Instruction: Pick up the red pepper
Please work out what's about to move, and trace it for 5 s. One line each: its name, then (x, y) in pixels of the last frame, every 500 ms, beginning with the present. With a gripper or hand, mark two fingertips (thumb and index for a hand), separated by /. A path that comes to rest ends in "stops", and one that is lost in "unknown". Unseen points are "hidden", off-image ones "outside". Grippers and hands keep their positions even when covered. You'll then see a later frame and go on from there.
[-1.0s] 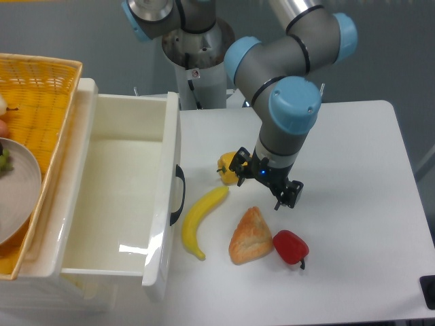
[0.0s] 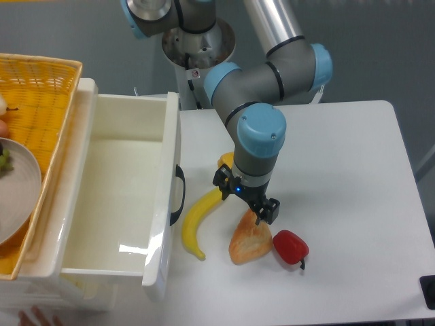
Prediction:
yellow wicker basket: (31, 151) (31, 151) (31, 145) (31, 139) stops
human hand: (56, 317)/(35, 308) (62, 308)/(35, 303) (59, 303)/(32, 298) (58, 298)/(31, 293) outside outside outside outside outside outside outside
gripper: (257, 221)/(226, 198) (254, 243)/(225, 219) (270, 252)/(240, 228) (284, 242)/(246, 234) (294, 237)/(257, 245) (313, 233)/(279, 247) (314, 233)/(283, 250) (311, 237)/(279, 253) (310, 237)/(279, 254) (309, 238)/(278, 255) (306, 241)/(279, 255)

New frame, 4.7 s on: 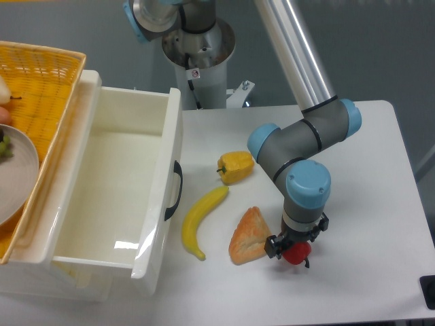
red pepper: (295, 248) (294, 249) (293, 249) (292, 250) (288, 250) (288, 250) (288, 250) (288, 251) (288, 252) (290, 251) (285, 240)
gripper: (309, 239)/(278, 255) (305, 241)/(280, 254) (302, 243)/(282, 253) (304, 242)/(282, 248) (312, 240)/(278, 247) (311, 244)/(275, 250) (306, 247)/(271, 253) (303, 248)/(271, 253) (296, 252)/(277, 255) (296, 251)/(280, 253) (296, 243)/(278, 241)

